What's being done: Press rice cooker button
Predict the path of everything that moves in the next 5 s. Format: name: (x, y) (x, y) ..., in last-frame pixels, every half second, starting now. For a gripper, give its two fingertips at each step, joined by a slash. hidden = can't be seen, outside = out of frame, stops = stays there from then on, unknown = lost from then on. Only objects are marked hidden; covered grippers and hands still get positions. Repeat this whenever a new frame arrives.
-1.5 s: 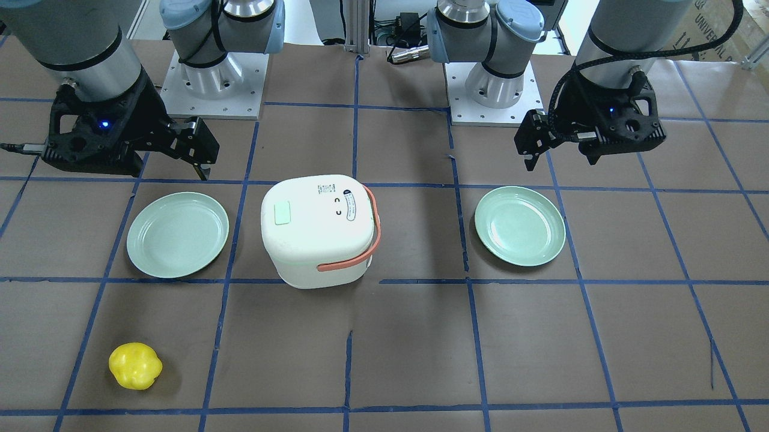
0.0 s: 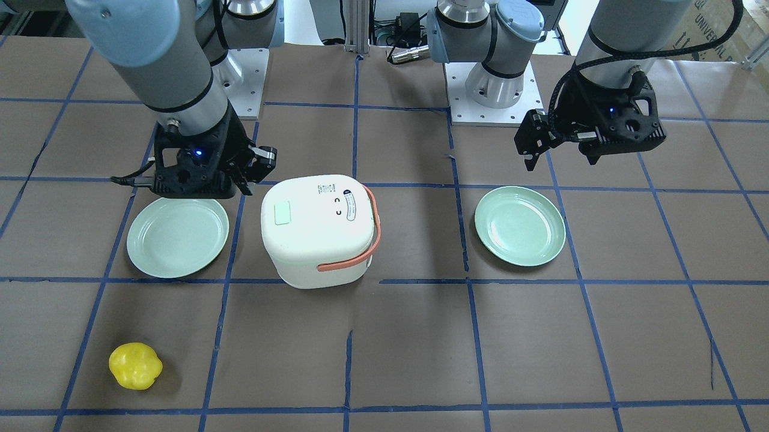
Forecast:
robot's right gripper: (253, 189)/(242, 189) (277, 211)/(277, 211) (282, 222)/(282, 222) (281, 221)/(281, 221) (281, 221)/(281, 221) (281, 222)/(281, 222) (282, 222)/(281, 222) (281, 218)/(281, 218) (281, 217)/(281, 217) (280, 217)/(280, 217) (274, 196)/(273, 196)

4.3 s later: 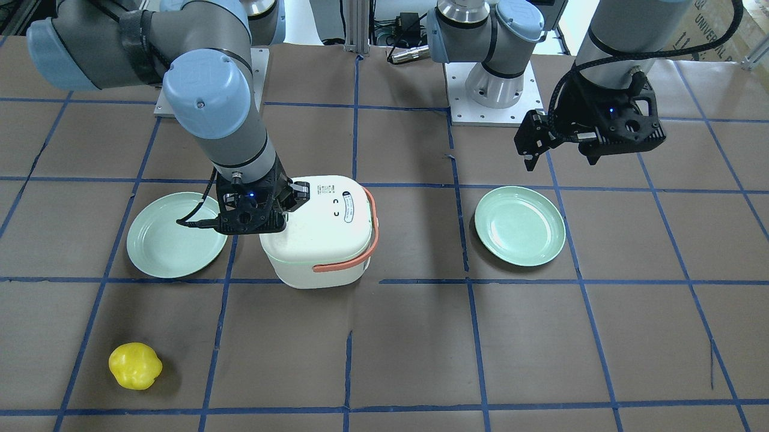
white rice cooker lid: (315, 216) (316, 209) (327, 199) (355, 185) (362, 181) stops
robot's right gripper: (281, 218)/(281, 218) (277, 206)/(276, 206) (261, 178)/(261, 178) (231, 182)/(188, 180) (222, 185)/(161, 183) stops

